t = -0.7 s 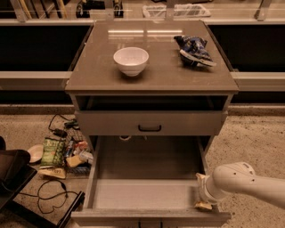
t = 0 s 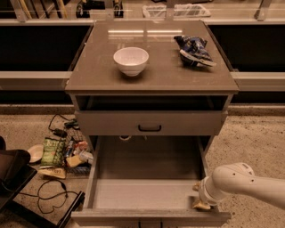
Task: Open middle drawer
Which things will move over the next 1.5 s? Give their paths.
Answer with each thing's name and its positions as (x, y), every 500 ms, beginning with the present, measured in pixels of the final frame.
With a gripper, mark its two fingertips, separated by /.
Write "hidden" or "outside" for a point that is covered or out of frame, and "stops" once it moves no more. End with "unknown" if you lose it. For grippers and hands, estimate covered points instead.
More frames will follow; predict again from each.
robot gripper: (193, 187)/(193, 206) (199, 174)/(198, 185) (210, 158)/(211, 166) (220, 147)/(221, 155)

